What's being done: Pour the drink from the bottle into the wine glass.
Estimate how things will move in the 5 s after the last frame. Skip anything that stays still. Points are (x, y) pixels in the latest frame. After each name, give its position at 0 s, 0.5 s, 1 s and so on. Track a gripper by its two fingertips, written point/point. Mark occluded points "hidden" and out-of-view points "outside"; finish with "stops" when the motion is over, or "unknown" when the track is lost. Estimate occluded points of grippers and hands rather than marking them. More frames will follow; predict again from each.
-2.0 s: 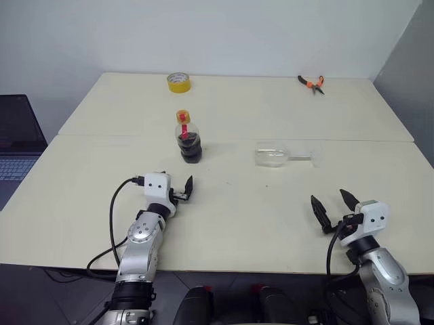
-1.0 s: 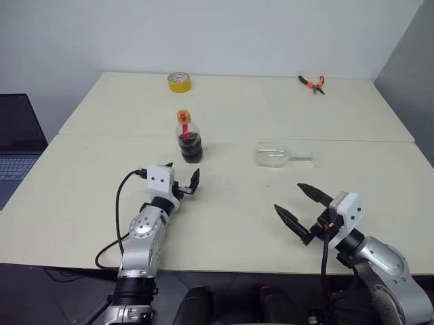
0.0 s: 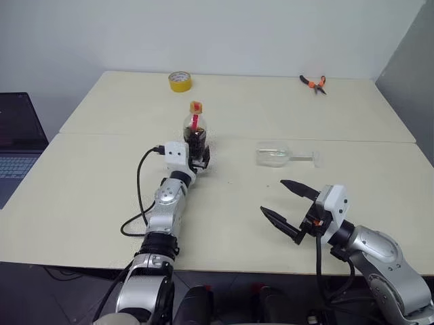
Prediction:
plastic bottle of dark drink: (195, 133) (191, 137) (196, 140) (205, 143) (221, 157) (256, 192) (259, 195) (260, 199) (260, 202) (259, 200) (257, 195)
yellow bottle cap: (196, 107) (187, 114) (192, 117) (204, 121) (223, 137) (262, 173) (266, 175) (269, 179) (270, 183) (267, 180) (265, 173)
left gripper: (184, 143)/(208, 145) (182, 143)/(205, 145) (187, 143)/(209, 146) (196, 144)/(217, 149) (214, 157)/(231, 166) (253, 194)/(262, 210) (257, 195)/(266, 210) (261, 198)/(270, 211) (262, 199)/(271, 213) (259, 197)/(268, 211) (258, 191)/(267, 205)
right gripper: (260, 207)/(280, 181) (259, 203)/(280, 177) (259, 202)/(279, 177) (258, 202)/(278, 176) (256, 203)/(277, 176) (253, 204)/(274, 172) (252, 193)/(271, 167) (250, 181)/(264, 162) (255, 181)/(263, 169) (260, 189)/(267, 167) (258, 185)/(277, 157)

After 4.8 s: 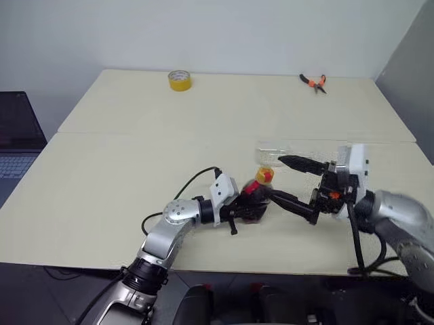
yellow bottle cap: (264, 175) (266, 170) (268, 173) (270, 176) (271, 180) (273, 178) stops
right gripper: (263, 192)/(277, 158) (250, 175)/(277, 156) (254, 174)/(272, 160) (258, 174)/(267, 165) (268, 189)/(273, 169) (255, 183)/(272, 159) (259, 184)/(283, 160) (284, 197)/(306, 175) (266, 180)/(289, 158) (281, 198)/(302, 176) (265, 185)/(288, 166)

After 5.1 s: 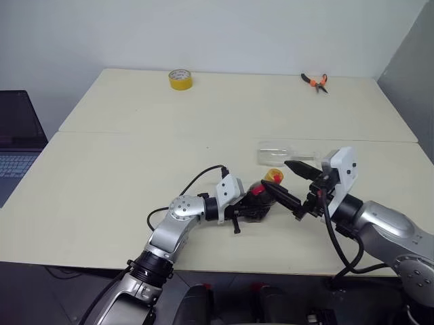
plastic bottle of dark drink: (262, 196) (262, 196) (262, 196) (262, 196) (262, 196) (262, 196) (261, 194) (261, 191) (259, 184) (259, 181) (227, 160)
yellow bottle cap: (274, 177) (274, 177) (274, 177) (275, 177) (275, 179) (279, 180) (296, 185) (312, 190) (326, 202) (325, 210) hidden
left gripper: (262, 191)/(272, 205) (262, 191)/(272, 205) (262, 192)/(272, 206) (262, 192)/(272, 206) (262, 192)/(272, 206) (262, 192)/(272, 206) (261, 189)/(271, 202) (260, 186)/(271, 199) (257, 180)/(268, 193) (258, 178)/(269, 190) (221, 158)/(237, 167)
right gripper: (260, 180)/(284, 162) (263, 180)/(286, 164) (268, 183)/(290, 167) (267, 179)/(291, 161) (278, 186)/(301, 169) (270, 185)/(289, 168) (285, 187)/(303, 175) (300, 190)/(316, 183) (312, 200)/(327, 196) (305, 210)/(327, 202) (285, 197)/(309, 180)

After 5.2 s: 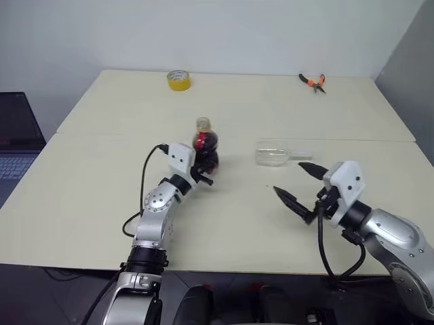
plastic bottle of dark drink: (205, 146) (165, 134) (167, 136) (165, 138) (164, 139) (163, 139) stops
clear wine glass: (285, 154) (289, 154) (287, 154) (285, 154) (285, 154) (285, 154) (284, 153) (278, 147) (253, 138) (223, 144) (224, 150)
left gripper: (197, 146)/(216, 153) (157, 136)/(177, 139) (159, 139)/(180, 141) (164, 152)/(193, 156) (196, 158)/(218, 172) (221, 163)/(237, 186) (221, 163)/(236, 186) (216, 161)/(232, 183) (191, 160)/(207, 181) (184, 170)/(198, 192) (186, 166)/(200, 189)
right gripper: (273, 186)/(298, 163) (230, 186)/(250, 162) (226, 187)/(245, 162) (238, 191)/(256, 165) (270, 178)/(283, 153) (296, 166)/(304, 142) (295, 160)/(302, 141) (290, 152)/(293, 145) (257, 155)/(262, 151) (223, 160)/(229, 158) (221, 167)/(229, 163)

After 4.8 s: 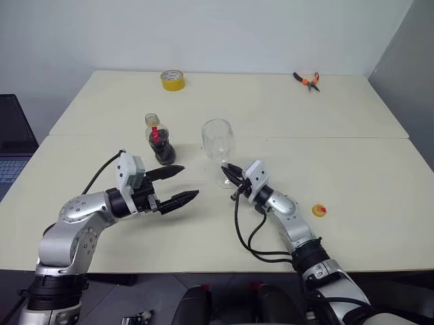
plastic bottle of dark drink: (159, 140) (159, 140) (159, 140) (159, 140) (159, 140) (160, 140) (162, 139) (163, 138) (170, 132) (195, 118) (206, 106)
clear wine glass: (221, 151) (228, 148) (224, 144) (233, 146) stops
left gripper: (185, 167)/(199, 191) (186, 163)/(201, 186) (188, 162)/(203, 185) (189, 163)/(204, 186) (184, 165)/(199, 188) (160, 160)/(184, 173) (141, 145)/(170, 149) (150, 139)/(174, 143) (160, 133)/(181, 136) (184, 117)/(202, 125) (196, 101)/(208, 114)
right gripper: (221, 167)/(227, 164) (220, 168)/(232, 161) (222, 174)/(240, 156) (228, 174)/(246, 155) (222, 182)/(240, 162) (239, 193)/(258, 168) (241, 201)/(259, 170) (239, 198)/(257, 167) (238, 192)/(258, 160) (234, 173)/(258, 144) (230, 154)/(257, 132)

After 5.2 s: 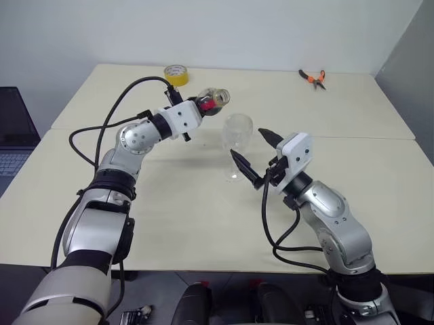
plastic bottle of dark drink: (205, 103) (208, 101) (209, 99) (209, 97) (210, 96) (210, 95) (210, 92) (210, 88) stops
left gripper: (195, 97)/(203, 111) (200, 92)/(202, 109) (203, 88)/(202, 106) (206, 87)/(202, 104) (209, 85)/(202, 103) (210, 85)/(202, 102) (212, 83)/(203, 99) (213, 79)/(204, 96) stops
right gripper: (230, 149)/(258, 129) (229, 147)/(258, 127) (228, 147)/(257, 127) (227, 148)/(255, 128) (225, 149)/(253, 129) (224, 149)/(252, 129) (226, 149)/(254, 130) (235, 150)/(263, 131) (237, 154)/(266, 134) (236, 157)/(264, 136) (234, 157)/(262, 137)

